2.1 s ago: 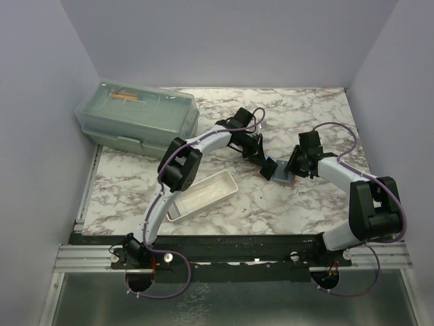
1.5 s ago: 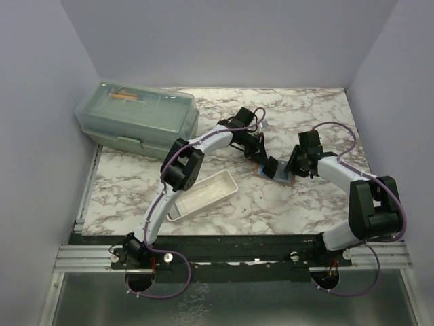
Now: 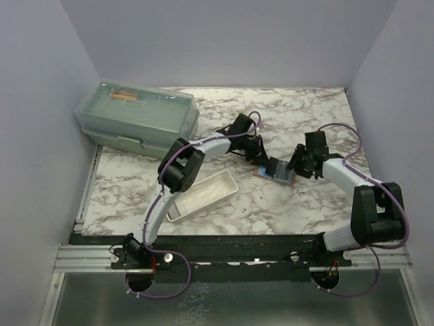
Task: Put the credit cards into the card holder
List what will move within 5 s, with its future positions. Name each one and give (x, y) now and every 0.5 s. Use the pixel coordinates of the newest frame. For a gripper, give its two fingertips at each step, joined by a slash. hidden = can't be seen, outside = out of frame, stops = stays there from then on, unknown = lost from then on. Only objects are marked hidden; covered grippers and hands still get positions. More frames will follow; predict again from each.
black credit card: (274, 167) (276, 168) (278, 168) (280, 169) (282, 170) stops
robot's left gripper: (270, 165)/(270, 165) (271, 165)/(271, 165) (273, 168)/(276, 167) (273, 167)/(280, 166) (276, 168)/(285, 167) (276, 169)/(285, 167) (277, 169)/(287, 168) (275, 167)/(286, 167) (277, 163)/(288, 163) (275, 163)/(286, 164) (278, 162)/(290, 162)

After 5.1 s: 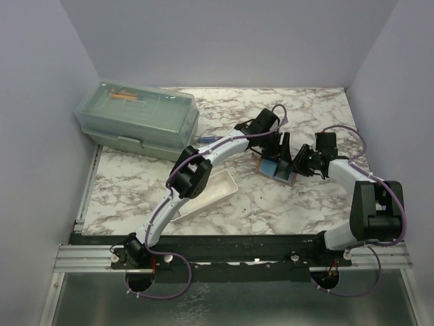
robot's left gripper: (279, 162)/(291, 162) (264, 162)/(279, 162) (206, 159)/(224, 159) (170, 146)/(192, 144) (170, 158)/(191, 157) (172, 162)/(193, 162) (172, 161)/(193, 161) (170, 160)/(191, 160) (169, 161)/(190, 161) (151, 194)/(173, 181) (151, 214)/(163, 193)
robot's right gripper: (287, 167)/(292, 169) (290, 167)/(300, 172) (260, 156)/(275, 159) (184, 180)/(198, 180) (169, 197)/(183, 197) (166, 197)/(178, 197) (163, 204)/(174, 204) (167, 207)/(169, 207) (169, 206)/(169, 206) (176, 204)/(178, 204) (183, 204)/(186, 204)

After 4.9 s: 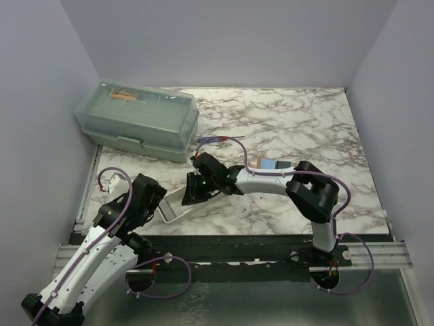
black credit card: (167, 209) (172, 208) (176, 205) (177, 205) (176, 206) (177, 206) (177, 206) (177, 206) (179, 204) (181, 202) (183, 202)
white rectangular tray: (195, 197) (199, 197) (205, 196) (205, 198) (204, 200) (205, 200) (204, 203) (204, 205) (206, 203) stops
robot's left gripper: (148, 210)/(163, 190) (160, 206)/(172, 186) (166, 201)/(178, 182) (166, 205)/(178, 187) (167, 205)/(180, 188) (168, 204)/(181, 187) (168, 203)/(179, 186) (169, 206)/(181, 189) (170, 201)/(183, 185) stops
robot's right gripper: (182, 204)/(186, 204) (180, 205)/(187, 204) (175, 203)/(183, 204) (173, 205)/(181, 206) (174, 206)/(176, 206) (174, 205)/(181, 207) (171, 206)/(179, 208) (175, 207)/(175, 207) (178, 202)/(178, 202) (183, 201)/(183, 201) (187, 203)/(187, 203)

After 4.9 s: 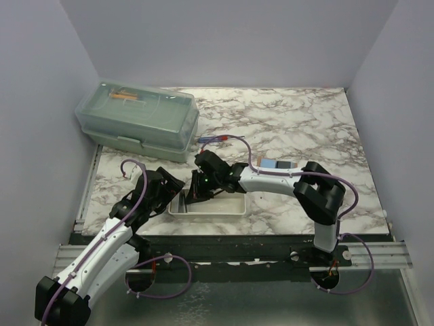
black credit card: (183, 202) (184, 202) (186, 201) (199, 177) (266, 166) (284, 167) (283, 169) stops
robot's left gripper: (170, 199)/(184, 184) (170, 199)/(184, 183) (168, 197)/(183, 181) (152, 171)/(170, 156) (192, 160)/(210, 155) (259, 171)/(268, 172) (267, 175)/(268, 175) (261, 174)/(261, 174) (260, 173)/(260, 173) (260, 173)/(260, 173) (256, 170)/(256, 170)
robot's right gripper: (186, 203)/(186, 203) (186, 202)/(188, 202) (187, 201)/(187, 201) (197, 175)/(197, 175) (270, 162)/(270, 162) (288, 166)/(288, 166) (286, 166)/(286, 166) (283, 171)/(283, 171) (280, 171)/(280, 171) (277, 167)/(280, 169) (278, 166)/(284, 169)

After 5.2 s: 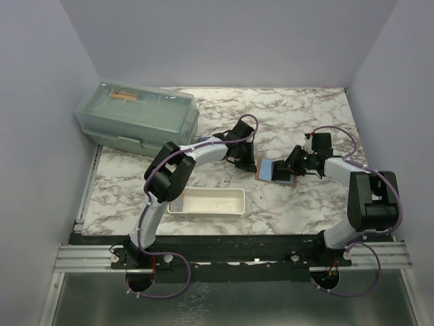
black credit card: (281, 170) (281, 170) (285, 171) (289, 172) (290, 172) (289, 172) (287, 171) (286, 171) (283, 172) (281, 172) (279, 172)
robot's left gripper: (256, 171)/(256, 171) (256, 171)/(256, 171) (257, 172)/(257, 172) (259, 174)/(259, 174) (263, 172)/(263, 172) (266, 172)/(266, 172) (264, 175)/(264, 175) (264, 175)/(264, 175) (260, 172)/(260, 172) stops
robot's right gripper: (279, 168)/(281, 169) (276, 169)/(278, 170) (278, 167)/(286, 173) (283, 170)/(289, 173) (285, 172)/(291, 175) (288, 174)/(292, 176) (288, 175)/(288, 176) (280, 174)/(280, 174) (278, 176)/(278, 176) (275, 177)/(276, 177) (274, 174)/(280, 179)

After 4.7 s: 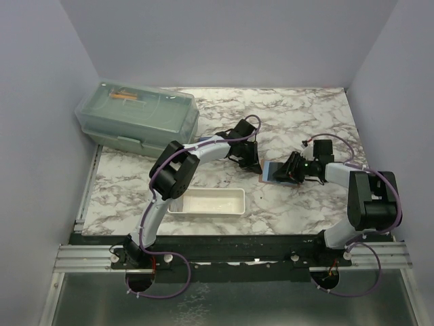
black credit card: (280, 172) (279, 172) (275, 171) (272, 171) stops
robot's right gripper: (275, 174)/(279, 178) (274, 174)/(281, 179) (267, 175)/(275, 178) (269, 173)/(280, 176) (268, 168)/(278, 171) (273, 170)/(276, 171) (276, 174)/(276, 174) (276, 174)/(276, 174) (276, 173)/(276, 173) (272, 171)/(272, 171) (272, 173)/(277, 175)

